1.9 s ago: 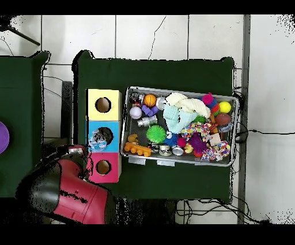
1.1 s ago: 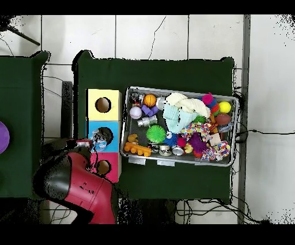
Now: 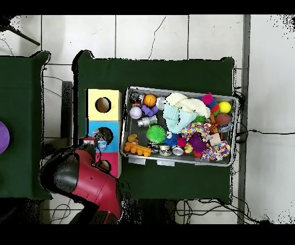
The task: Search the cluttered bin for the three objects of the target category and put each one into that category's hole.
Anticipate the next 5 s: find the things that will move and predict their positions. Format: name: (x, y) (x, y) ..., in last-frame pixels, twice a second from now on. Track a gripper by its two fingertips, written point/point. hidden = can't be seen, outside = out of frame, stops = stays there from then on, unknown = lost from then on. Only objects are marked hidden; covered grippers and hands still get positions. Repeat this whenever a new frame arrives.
gripper: (98, 142)/(98, 142) (103, 136)/(103, 136) (106, 134)/(106, 134) (105, 131)/(105, 131) (104, 130)/(104, 130) (104, 130)/(104, 130) (104, 130)/(104, 130) (104, 130)/(104, 130) (105, 142)/(105, 142) (104, 169)/(104, 169) (106, 169)/(106, 169)

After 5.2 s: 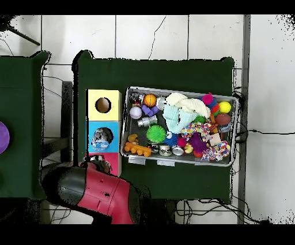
crumpled translucent plastic piece: (100, 140) (100, 140) (101, 140) (102, 139) (102, 139) (103, 138) (104, 136) stops
gripper: (107, 166)/(107, 166) (104, 163)/(104, 163) (97, 156)/(97, 156) (96, 148)/(96, 148) (95, 146)/(95, 146) (95, 142)/(95, 142) (95, 140)/(95, 140) (89, 149)/(89, 149) (88, 177)/(88, 177) (96, 177)/(96, 177) (120, 165)/(120, 165)

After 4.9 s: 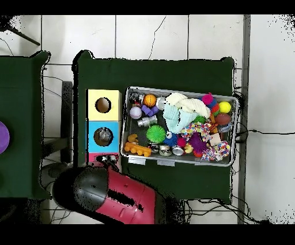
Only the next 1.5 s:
gripper: (117, 166)/(117, 166) (141, 148)/(141, 148) (156, 132)/(156, 132) (154, 130)/(154, 130)

